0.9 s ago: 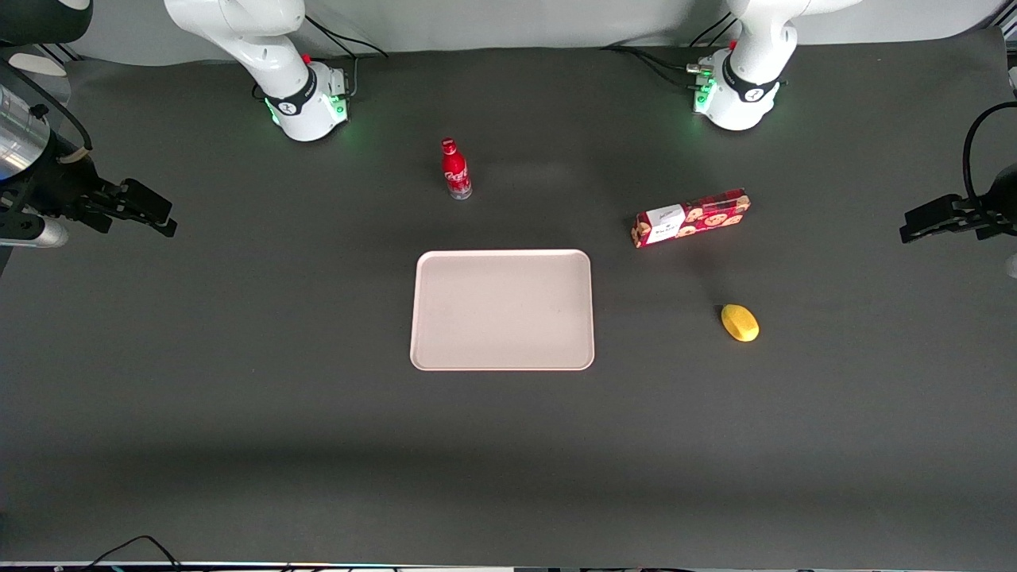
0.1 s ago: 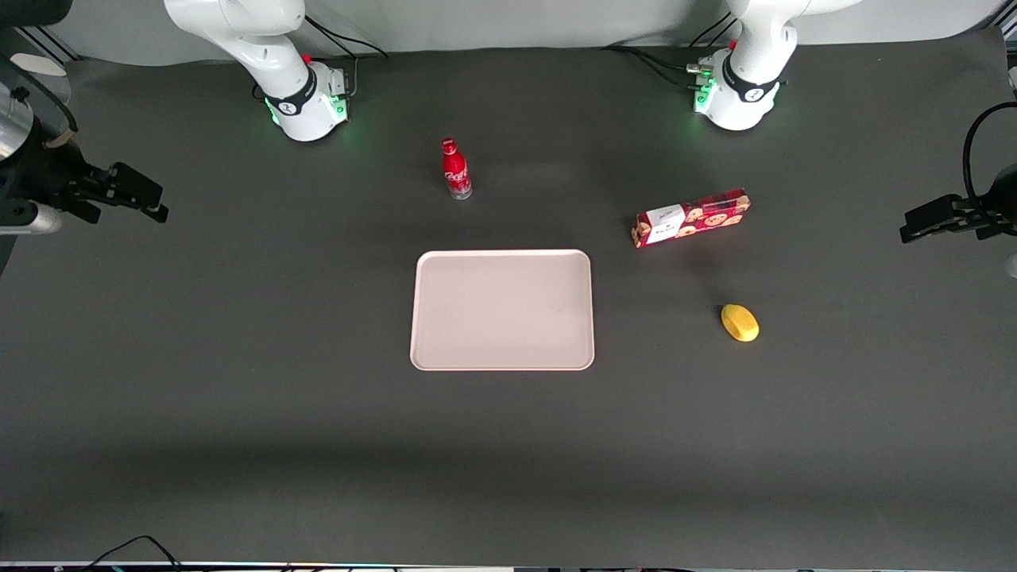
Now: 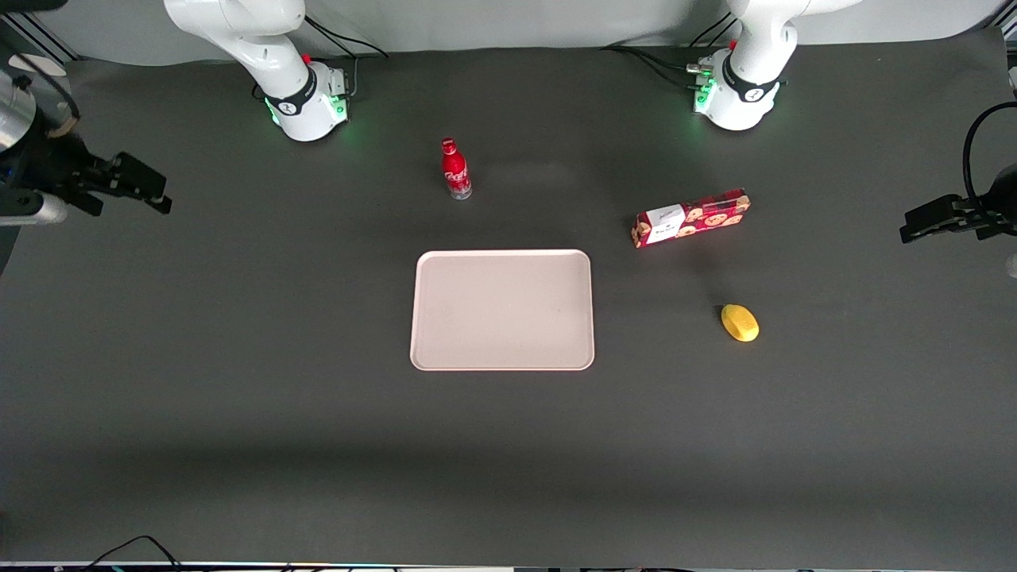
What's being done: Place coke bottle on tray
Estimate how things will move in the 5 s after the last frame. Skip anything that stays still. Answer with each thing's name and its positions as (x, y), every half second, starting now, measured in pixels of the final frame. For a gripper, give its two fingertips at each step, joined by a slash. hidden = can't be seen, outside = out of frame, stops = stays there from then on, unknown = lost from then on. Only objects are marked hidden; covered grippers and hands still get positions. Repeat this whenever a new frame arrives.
red coke bottle: (456, 170) (456, 170) (456, 170) (456, 170) (456, 170) (456, 170) (456, 170) (456, 170) (444, 196) (425, 239) (405, 282)
gripper: (108, 209)/(170, 207) (249, 105)/(314, 100) (374, 130)/(427, 135) (415, 148)/(459, 156) (429, 147)/(471, 154) (436, 141)/(470, 146) (439, 142)/(468, 146) (447, 145)/(460, 147) (446, 144)/(460, 146) (412, 144)/(430, 145) (374, 248)/(392, 250)

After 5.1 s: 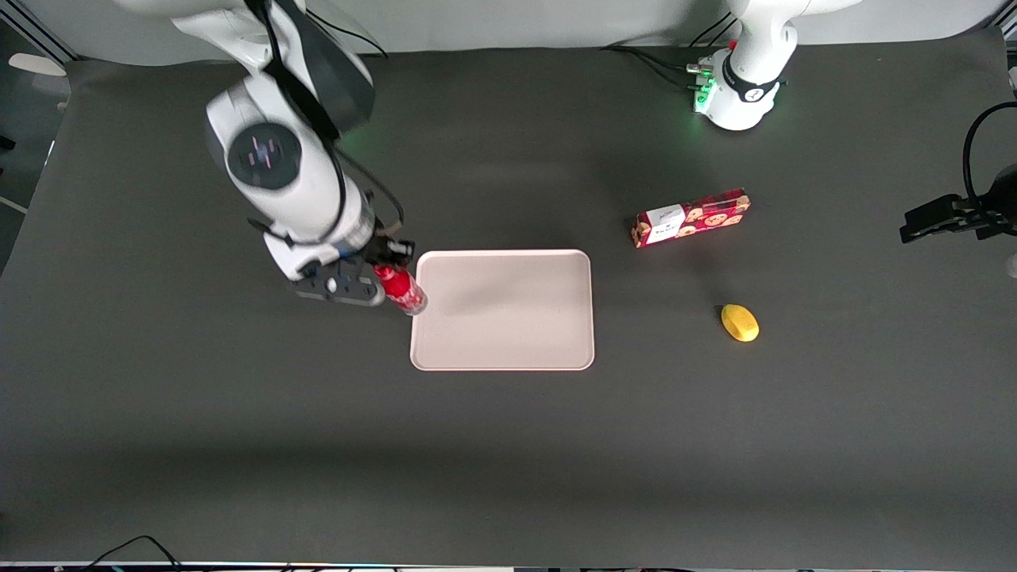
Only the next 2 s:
red coke bottle: (402, 289) (425, 304) (435, 310) stops
gripper: (381, 263)/(398, 265) (413, 293)/(428, 296) (416, 293)/(440, 299) (324, 257)/(381, 265) (111, 237)/(173, 243)

